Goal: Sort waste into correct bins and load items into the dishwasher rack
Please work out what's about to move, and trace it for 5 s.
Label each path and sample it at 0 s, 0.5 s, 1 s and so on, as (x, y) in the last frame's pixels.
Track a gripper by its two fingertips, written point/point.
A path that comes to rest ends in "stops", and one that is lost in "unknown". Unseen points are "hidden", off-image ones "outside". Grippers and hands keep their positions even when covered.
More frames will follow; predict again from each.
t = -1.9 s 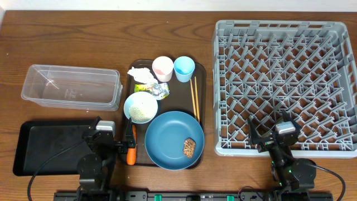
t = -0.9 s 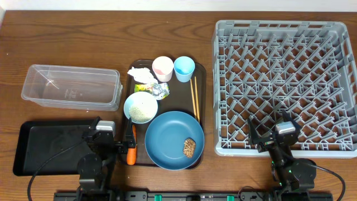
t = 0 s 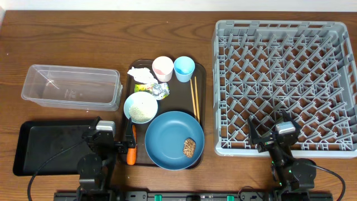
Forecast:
pink cup: (163, 69) (163, 69) (163, 69) (163, 69) (163, 69) (163, 69) (163, 69) (163, 69) (162, 70) (165, 71) (177, 72)
robot's left gripper: (102, 117)/(131, 120) (102, 117)/(131, 120) (102, 117)/(131, 119) (100, 107)/(131, 111) (103, 88)/(134, 93) (116, 73)/(144, 74) (130, 74)/(154, 73) (142, 65)/(159, 64) (148, 69)/(154, 68) (152, 71)/(153, 71) (155, 63)/(155, 63)
robot's right gripper: (248, 119)/(279, 111) (248, 119)/(279, 111) (248, 119)/(279, 111) (247, 118)/(277, 108) (255, 105)/(286, 96) (249, 56)/(278, 55) (246, 61)/(274, 63) (243, 64)/(270, 67) (241, 65)/(268, 67) (241, 65)/(268, 67) (238, 63)/(264, 63)

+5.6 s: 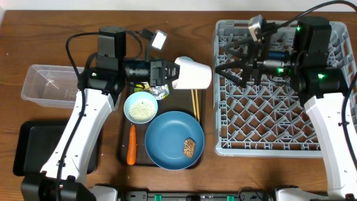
pink cup: (192, 74) (191, 75) (191, 74) (239, 64) (286, 77) (307, 104) (297, 106) stops
robot's left gripper: (189, 71)/(189, 71) (190, 72)/(190, 72) (190, 70)/(190, 74) (190, 67)/(190, 75) (190, 66)/(190, 75) (190, 66)/(190, 75) (189, 63)/(191, 72) (182, 63)/(192, 66) (166, 61)/(180, 62) (166, 64)/(177, 64) (172, 70)/(175, 70)
robot's right gripper: (215, 69)/(220, 52) (199, 86)/(198, 68) (199, 83)/(198, 70) (238, 68)/(246, 58) (311, 84)/(324, 91) (307, 100)/(318, 110) (297, 92)/(314, 103) (294, 88)/(309, 99) (282, 68)/(301, 73) (271, 70)/(289, 73) (271, 69)/(290, 73)

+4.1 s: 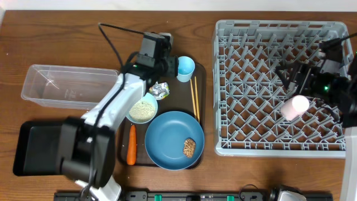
light blue cup: (184, 69) (183, 69) (183, 70) (178, 50) (183, 51) (189, 52) (193, 54) (195, 55) (221, 56) (311, 75) (335, 104)
robot's left gripper: (166, 61)/(179, 62) (167, 66)/(177, 66) (173, 70)/(174, 70) (169, 48)/(170, 48) (181, 53)/(181, 53) (188, 55)/(188, 55) (189, 55)/(189, 55) (188, 55)/(188, 55) (186, 53)/(186, 50) (180, 48)/(179, 45) (180, 48)/(179, 45)
robot's right gripper: (277, 69)/(296, 73) (271, 70)/(290, 73) (271, 69)/(290, 73) (267, 66)/(286, 67) (214, 82)/(223, 62) (202, 76)/(210, 54) (199, 70)/(207, 44) (197, 71)/(202, 52) (220, 64)/(229, 49) (308, 84)/(324, 91) (339, 106)/(353, 119)

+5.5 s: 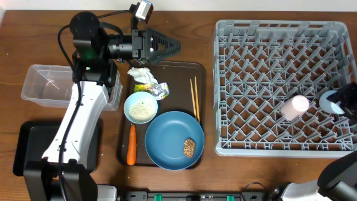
light blue cup: (333, 102) (326, 107) stops
light blue bowl: (141, 108) (141, 108) (141, 108) (141, 108) (141, 108) (140, 107) (139, 105) (137, 104) (112, 104) (79, 118) (67, 129)
white rice: (141, 111) (141, 111) (141, 111) (141, 111) (141, 111) (140, 110) (139, 109) (137, 107) (112, 109) (80, 124) (72, 141)
robot's left gripper: (180, 48)/(179, 45) (180, 47)/(179, 46) (168, 46)/(175, 38) (150, 91)/(165, 91) (144, 99)/(160, 101) (152, 105)/(164, 107) (155, 106)/(162, 107) (155, 108)/(155, 109) (140, 91)/(140, 91) (82, 100)/(83, 100) (75, 124)/(75, 124)
robot's right gripper: (331, 99)/(343, 111) (325, 88)/(340, 105) (303, 54)/(328, 59) (279, 56)/(304, 61) (250, 62)/(267, 64) (241, 66)/(257, 67) (241, 66)/(258, 66) (241, 65)/(258, 66) (241, 64)/(258, 64) (241, 63)/(258, 63) (241, 57)/(258, 57)

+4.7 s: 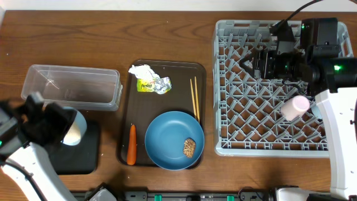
light blue bowl: (68, 126) (67, 131) (67, 136) (72, 137) (71, 136) (72, 134) (87, 89) (164, 50) (236, 52) (244, 64) (244, 67)
white rice: (69, 133) (73, 146) (77, 157) stops
robot's left gripper: (76, 111)/(76, 111) (72, 127)/(72, 127) (69, 131)/(69, 131) (71, 132)/(71, 132) (68, 130)/(68, 130) (68, 130)/(68, 130) (81, 88)/(81, 88) (184, 50)/(184, 51) (248, 62)/(248, 63) (250, 68)/(250, 68) (249, 68)/(249, 69)
robot's right gripper: (241, 62)/(258, 62) (241, 56)/(258, 57) (241, 55)/(258, 56) (241, 54)/(258, 56) (242, 52)/(258, 54) (242, 52)/(258, 54) (242, 52)/(258, 53) (270, 49)/(286, 56) (296, 57)/(313, 67) (294, 62)/(312, 73) (293, 63)/(312, 74)

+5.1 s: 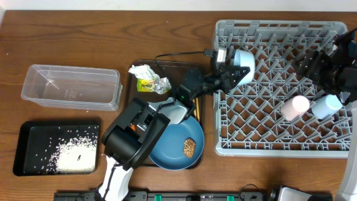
light blue bowl: (244, 68) (239, 72) (235, 77) (231, 82) stops
robot's left gripper: (250, 68)/(250, 68) (252, 73)/(252, 73) (236, 63)/(243, 66) (205, 64)/(212, 61) (157, 77)/(180, 73) (146, 90)/(169, 90) (148, 88)/(168, 90) (163, 89)/(172, 91) (167, 94)/(168, 94) (157, 82)/(158, 82) (101, 67)/(101, 67)

